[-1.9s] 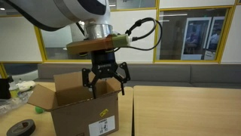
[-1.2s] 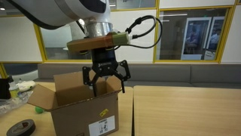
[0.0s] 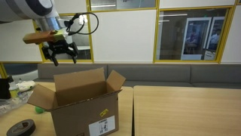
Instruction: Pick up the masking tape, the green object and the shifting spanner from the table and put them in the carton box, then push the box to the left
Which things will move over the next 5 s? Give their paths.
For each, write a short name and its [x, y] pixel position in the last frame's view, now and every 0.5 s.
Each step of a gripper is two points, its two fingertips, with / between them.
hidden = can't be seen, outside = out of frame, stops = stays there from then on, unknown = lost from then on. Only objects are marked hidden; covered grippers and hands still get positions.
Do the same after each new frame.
open cardboard box: [83, 105] [83, 105] [83, 105] [83, 105] [81, 105] [76, 106] [78, 106] [90, 105] [99, 104] [101, 103] [101, 103]
gripper: [75, 63]/[59, 65] [51, 68]/[34, 70] [34, 83]/[14, 84] [27, 104]/[7, 104] [28, 113]/[9, 114] [25, 105]/[6, 107] [38, 106]/[21, 114] [57, 113]/[45, 125] [73, 109]/[65, 122] [66, 90]/[56, 100] [44, 80]/[28, 86]

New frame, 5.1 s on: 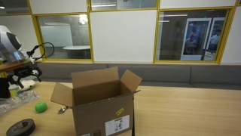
dark grey tape roll: [21, 129] [21, 129] [21, 129] [21, 129] [21, 129] [21, 129] [21, 129] [22, 129] [28, 126] [33, 113] [40, 91]
gripper: [41, 81]/[25, 87] [24, 100]/[4, 103] [25, 116]/[5, 119] [32, 122]/[13, 126] [38, 124]/[20, 128] [38, 126]/[21, 130] [40, 127]/[23, 131] [38, 129]/[28, 131] [41, 127]/[35, 128] [47, 111]/[42, 112] [49, 88]/[44, 89]

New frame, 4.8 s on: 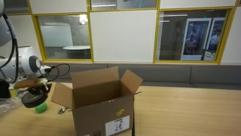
dark grey tape roll: [35, 99] [48, 80] [69, 71] [85, 80] [86, 97] hidden hidden hidden hidden hidden hidden
gripper: [47, 97]/[42, 98] [57, 77]/[53, 77] [80, 66]/[76, 68] [96, 76]/[93, 77] [97, 97]/[93, 98] [96, 108]/[92, 108] [97, 110]/[90, 110] [98, 96]/[87, 96] [89, 76]/[78, 77] [74, 72]/[62, 73] [63, 79]/[50, 81]

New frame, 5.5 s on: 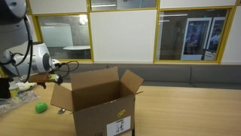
round green object: [41, 108] [41, 108] [41, 108] [41, 108] [41, 108] [41, 108] [41, 107] [40, 107] [45, 104] [57, 95] [71, 80]
gripper: [59, 87]/[46, 88] [52, 93]/[39, 95] [50, 98]/[37, 99] [48, 99]/[34, 101] [46, 102]/[32, 104] [45, 104]/[31, 105] [46, 106]/[33, 108] [46, 107]/[34, 109] [48, 106]/[37, 108] [62, 95]/[53, 97] [77, 80]/[69, 81]

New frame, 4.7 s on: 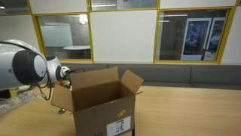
round green object: [64, 88] [76, 73] [87, 65] [97, 59] [100, 67] [100, 85] [99, 97] hidden hidden hidden hidden
gripper: [70, 88]/[61, 89] [83, 74]/[75, 76] [91, 65]/[83, 67] [102, 58]/[93, 61] [106, 66]/[96, 69] [106, 85]/[95, 86] [104, 102]/[92, 102] [105, 108]/[92, 107] [109, 97]/[96, 97] [108, 80]/[95, 82] [99, 63]/[87, 66]

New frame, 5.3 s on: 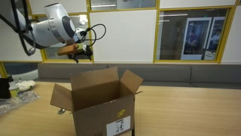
gripper: [91, 60]/[79, 63] [74, 72]/[61, 72] [63, 85]/[50, 86] [58, 97]/[45, 98] [65, 104]/[53, 105] [68, 105]/[57, 104] [66, 104]/[56, 102] [65, 108]/[55, 106] [68, 109]/[59, 108] [72, 108]/[63, 108] [72, 109]/[63, 108]

